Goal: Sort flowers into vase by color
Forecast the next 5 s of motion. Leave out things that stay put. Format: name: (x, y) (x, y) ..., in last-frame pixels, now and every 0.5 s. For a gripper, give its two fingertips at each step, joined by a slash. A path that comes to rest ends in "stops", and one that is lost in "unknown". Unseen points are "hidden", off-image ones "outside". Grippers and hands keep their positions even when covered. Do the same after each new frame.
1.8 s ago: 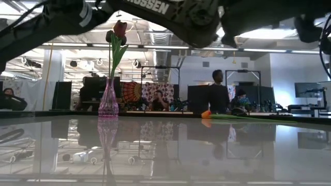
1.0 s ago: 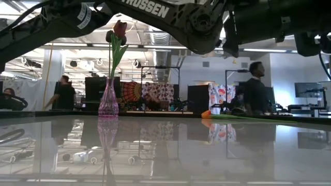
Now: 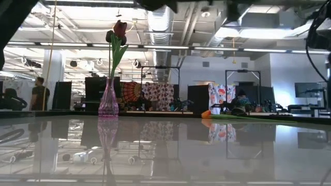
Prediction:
robot's left gripper: outside outside outside outside (252, 27)/(258, 20) (230, 69)/(233, 66) (238, 60)/(242, 55) (239, 59)/(244, 54) (238, 60)/(243, 55) (242, 55)/(247, 49) (231, 70)/(236, 67)
robot's right gripper: outside outside outside outside outside outside outside outside outside outside (313, 44)/(314, 48)

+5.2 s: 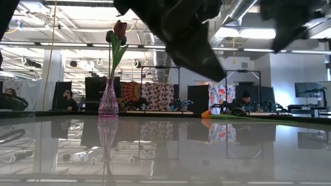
orange tulip: (242, 118) (242, 118) (242, 118) (239, 113) (230, 76) (238, 5) hidden hidden hidden hidden hidden
robot's left gripper: (221, 80)/(225, 78) (172, 83)/(169, 82) (142, 52)/(137, 44) (134, 53)/(126, 43) (130, 50)/(123, 39) (122, 44)/(112, 31) (122, 43)/(112, 31) (133, 42)/(128, 30) (144, 33)/(142, 19) (145, 36)/(145, 23) (141, 34)/(142, 19)
robot's right gripper: (275, 50)/(277, 54) (241, 88)/(244, 89) (240, 116)/(244, 116) (243, 121)/(245, 121) (237, 88)/(237, 88) (277, 21)/(277, 22) outside outside outside outside outside

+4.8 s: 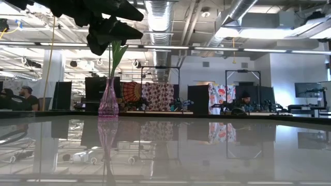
coral pink tulip: hidden hidden hidden hidden hidden hidden (300, 135) (203, 61) hidden hidden hidden
robot's left gripper: (143, 35)/(143, 20) (140, 35)/(141, 21) (140, 35)/(141, 21) (204, 28)/(210, 3) outside outside (287, 141)/(287, 141) (189, 56)/(189, 56) outside outside outside

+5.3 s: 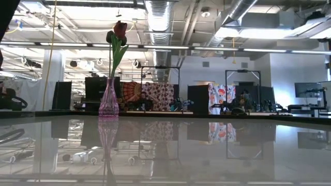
robot's left gripper: outside outside outside outside (191, 14)/(195, 13) (166, 50)/(168, 53) (175, 44)/(178, 47) (178, 42)/(182, 44) stops

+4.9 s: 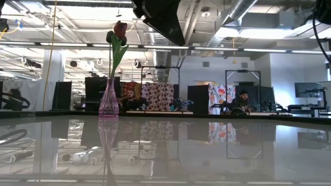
robot's left gripper: (180, 42)/(183, 44) (179, 38)/(181, 40) (155, 34)/(155, 39) (106, 24)/(105, 23) (90, 42)/(86, 38) (76, 50)/(69, 46) (73, 51)/(66, 47) (63, 44)/(53, 39) (35, 23)/(19, 16) (50, 30)/(39, 23) (50, 29)/(39, 23)
robot's right gripper: outside outside outside (207, 3)/(207, 4) (217, 34)/(217, 35) (237, 47)/(237, 47) (247, 53)/(247, 54) (247, 72)/(246, 72) (247, 75)/(247, 76) (251, 84)/(251, 85) (251, 85)/(251, 86)

